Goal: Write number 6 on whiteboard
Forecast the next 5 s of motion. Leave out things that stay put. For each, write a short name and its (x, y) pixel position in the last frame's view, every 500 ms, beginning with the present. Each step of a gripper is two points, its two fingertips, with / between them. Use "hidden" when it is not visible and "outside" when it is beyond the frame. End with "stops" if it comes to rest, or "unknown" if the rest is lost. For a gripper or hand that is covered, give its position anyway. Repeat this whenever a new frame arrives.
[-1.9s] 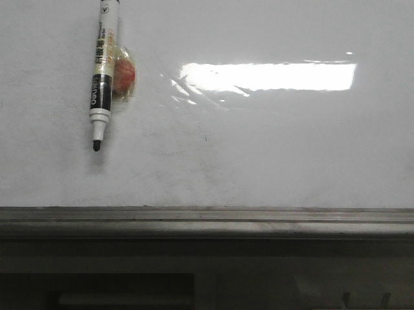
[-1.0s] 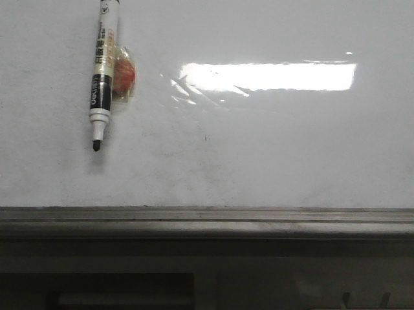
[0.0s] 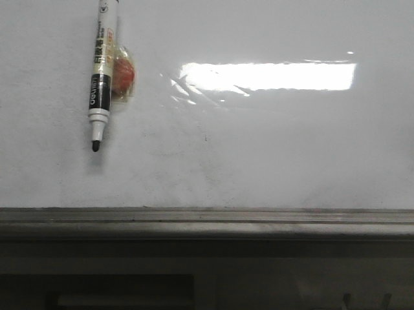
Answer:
whiteboard marker with taped red magnet: (104, 73) (104, 73) (105, 72) (106, 71) (107, 70) (138, 66) (170, 62) (198, 58) (233, 31) (274, 30) (300, 88)
left gripper: outside outside outside outside (117, 100)/(91, 81) (139, 102)/(114, 78) (161, 105)/(138, 76) (181, 107)/(159, 74) (140, 52)/(113, 35) (103, 3)/(71, 0) outside
right gripper: outside outside outside outside outside outside outside (221, 14)/(242, 45) (261, 7)/(279, 21) (306, 18)/(322, 21) (328, 63)/(344, 73)

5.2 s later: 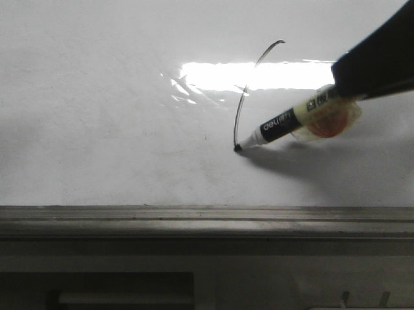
whiteboard marker with taped red magnet: (310, 112) (342, 74) (305, 94) (266, 55) (256, 51) (234, 47) (106, 23) (76, 31) (100, 45) (102, 50) (100, 54)
left gripper: outside outside (3, 5)/(0, 0) (211, 45)/(171, 28) (284, 97)/(221, 76) (253, 84)/(193, 74) (137, 40)/(100, 40) (99, 55)/(71, 62) (120, 71)/(91, 74) (79, 45)/(54, 45) (21, 8)/(0, 3)
right gripper: (336, 81)/(353, 94) (372, 42)/(388, 56) (339, 58)/(357, 71) (308, 10)/(326, 29) (306, 5)/(322, 24) (321, 9)/(340, 31) (376, 23)/(408, 61) outside outside outside outside

